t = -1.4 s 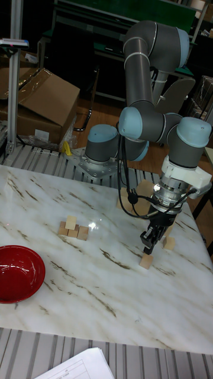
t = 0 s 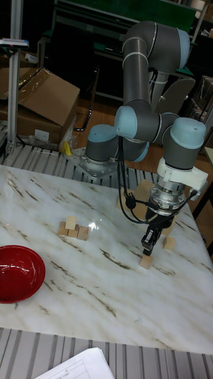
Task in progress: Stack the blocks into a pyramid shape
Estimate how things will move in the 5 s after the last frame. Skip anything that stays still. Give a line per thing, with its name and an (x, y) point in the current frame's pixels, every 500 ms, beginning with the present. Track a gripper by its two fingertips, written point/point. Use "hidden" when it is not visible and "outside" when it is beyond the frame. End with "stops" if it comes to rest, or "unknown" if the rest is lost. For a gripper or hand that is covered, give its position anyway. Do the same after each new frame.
small tan wooden cube: (146, 261) (146, 261) (146, 261) (146, 261) (146, 261) (146, 261) (146, 261) (145, 259) (144, 258) (139, 253) (133, 248)
black two-finger gripper: (146, 254)/(154, 240) (145, 258)/(153, 244) (144, 261)/(152, 247) (143, 263)/(151, 250) (144, 265)/(151, 254) (143, 265)/(150, 255) (143, 264)/(149, 257) (141, 264)/(147, 256) (140, 262)/(146, 255) (135, 258)/(141, 250) (129, 253)/(135, 245)

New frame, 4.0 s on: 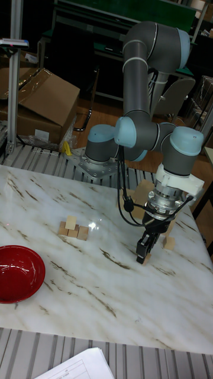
small tan wooden cube: (144, 258) (139, 253) (133, 248) (128, 243) (126, 242) (124, 240) (125, 241) (118, 239) (108, 236) (101, 231) (91, 225)
black two-finger gripper: (140, 262)/(146, 255) (135, 258)/(141, 250) (129, 253)/(135, 245) (124, 248)/(130, 240) (122, 246)/(128, 239) (120, 245)/(126, 237) (121, 246)/(128, 238) (113, 244)/(121, 236) (103, 241)/(111, 233) (96, 236)/(103, 228) (88, 230)/(94, 222)

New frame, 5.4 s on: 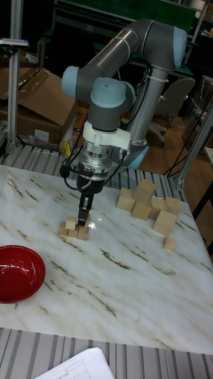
small tan wooden cube: (84, 220) (84, 221) (84, 221) (83, 222) (82, 222) (81, 223) stops
black two-finger gripper: (81, 224)/(86, 217) (82, 225)/(85, 217) (82, 226)/(85, 218) (82, 227)/(84, 219) (81, 227)/(83, 219) (80, 228)/(82, 220) (80, 228)/(82, 220) (80, 228)/(82, 220) (80, 228)/(82, 220) stops

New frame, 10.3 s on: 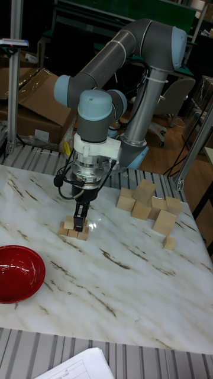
black two-finger gripper: (79, 230)/(83, 222) (78, 230)/(82, 221) (78, 230)/(82, 221) (78, 230)/(82, 221) (78, 229)/(82, 221) (78, 229)/(82, 220) (78, 230)/(81, 218) (79, 229)/(83, 217) (82, 228)/(85, 216) (84, 227)/(87, 214) (92, 228)/(95, 215)

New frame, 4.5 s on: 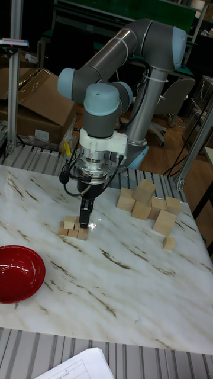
black two-finger gripper: (84, 227)/(87, 214) (92, 228)/(95, 215) (92, 229)/(96, 216) (92, 231)/(97, 218) (89, 229)/(94, 216) (85, 226)/(90, 213) (81, 224)/(86, 212) (76, 223)/(80, 212) (70, 222)/(75, 211) (68, 221)/(72, 210) (67, 221)/(71, 210)

